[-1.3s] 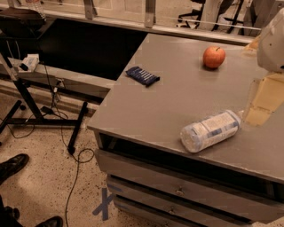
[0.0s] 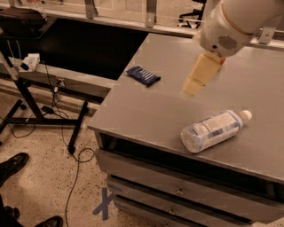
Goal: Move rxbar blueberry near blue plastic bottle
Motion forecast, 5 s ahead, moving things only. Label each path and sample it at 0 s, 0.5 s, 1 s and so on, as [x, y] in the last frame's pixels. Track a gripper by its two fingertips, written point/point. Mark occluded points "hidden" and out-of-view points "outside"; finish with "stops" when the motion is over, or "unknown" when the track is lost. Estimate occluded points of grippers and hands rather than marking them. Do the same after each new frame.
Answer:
dark blue RXBAR snack bar: [143, 76] [143, 76] [143, 76] [143, 76] [143, 76] [143, 76] [142, 77] [141, 77] [149, 70] [165, 62] [182, 66]
robot gripper: [185, 95]/[194, 39] [166, 91]/[177, 45] [147, 88]/[161, 50] [133, 86]/[149, 55] [131, 88]/[147, 61] [134, 86]/[146, 68] [136, 85]/[144, 71] [137, 84]/[143, 73] [147, 76]/[152, 67] [163, 68]/[167, 59] [183, 72]/[186, 63]

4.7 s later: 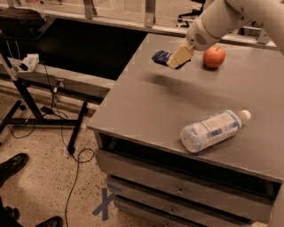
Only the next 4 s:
dark blue RXBAR snack bar: [171, 60] [188, 69] [201, 77] [212, 85] [222, 94] [220, 99] [221, 100] [219, 102] [219, 102]
robot gripper: [170, 66]/[174, 57] [189, 75]/[192, 66] [203, 83]/[206, 74] [215, 91]/[218, 81] [224, 99]/[226, 90] [220, 105]/[223, 95] [221, 106]/[224, 96] [216, 109]/[224, 88] [213, 112]/[225, 78]

